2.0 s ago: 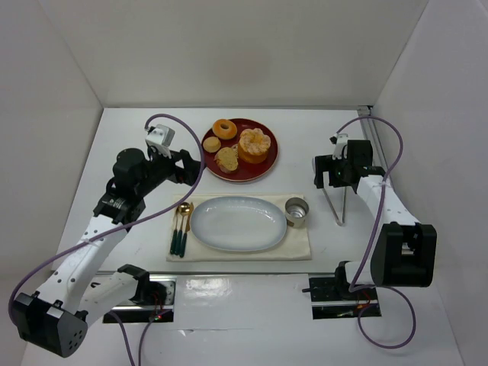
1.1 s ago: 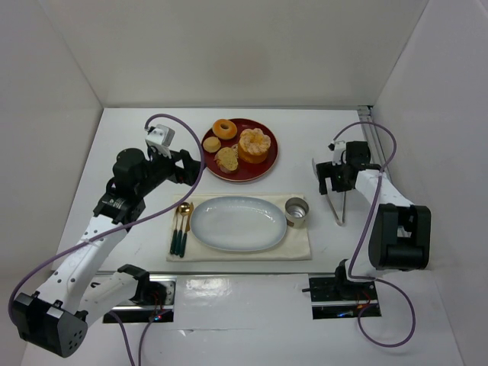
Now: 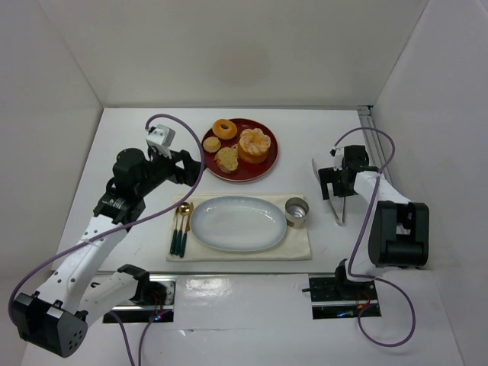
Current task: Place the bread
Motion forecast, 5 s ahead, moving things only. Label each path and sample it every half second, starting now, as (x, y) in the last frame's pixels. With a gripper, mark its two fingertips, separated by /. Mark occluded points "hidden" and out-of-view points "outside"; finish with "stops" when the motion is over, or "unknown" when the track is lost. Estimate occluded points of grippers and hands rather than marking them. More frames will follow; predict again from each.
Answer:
metal tongs: (334, 191) (334, 191) (332, 191) (333, 187) (335, 169) (331, 157) (318, 152) (291, 148) (279, 156) (276, 165) (276, 165)
robot's right gripper: (325, 197)/(349, 193) (324, 203)/(346, 199) (326, 202)/(340, 200) (332, 199)/(339, 198) (332, 180)/(340, 178) (328, 168)/(338, 166) (319, 152)/(328, 149) (291, 156)/(300, 150) (279, 164)/(289, 157) (277, 174)/(286, 165) (276, 174)/(284, 165)

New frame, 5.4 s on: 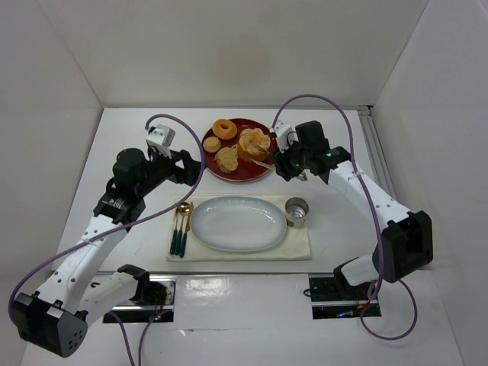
metal tongs: (277, 165) (277, 163) (276, 163) (276, 162) (277, 162) (278, 162) (275, 163) (273, 171) (273, 196) (275, 212) (274, 217)
large round sugared bread: (254, 146) (254, 146) (254, 146) (254, 146) (257, 147) (257, 147) (251, 149) (240, 158) (233, 192) (236, 212) (235, 219)
robot's right gripper: (277, 172)/(286, 163) (278, 171)/(287, 161) (276, 171)/(285, 162) (280, 170)/(284, 166) (281, 169)/(286, 164) (281, 167)/(286, 163) (279, 167)/(284, 161) (279, 176)/(283, 170) (281, 201)/(283, 195) (284, 217)/(285, 211) (282, 221)/(283, 215)

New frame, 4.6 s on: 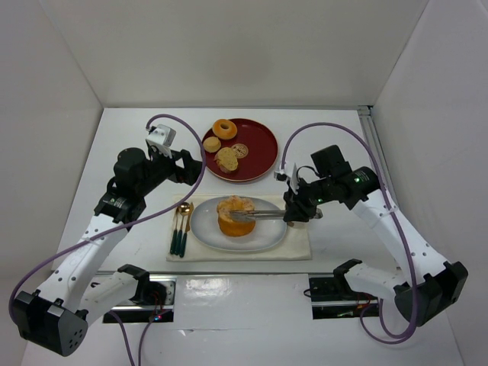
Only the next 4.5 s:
metal tongs: (275, 215) (274, 218) (273, 219) (274, 219) (274, 220) (274, 212) (282, 175) (314, 161) (332, 161) (330, 169)
robot's right gripper: (283, 219)/(285, 212) (281, 221)/(283, 215) (281, 222)/(283, 216) (281, 224)/(283, 215) (282, 225)/(284, 215) (282, 219)/(284, 208) (286, 188)/(291, 178) (321, 156)/(330, 152) (328, 170)/(338, 168) (324, 179)/(342, 177)

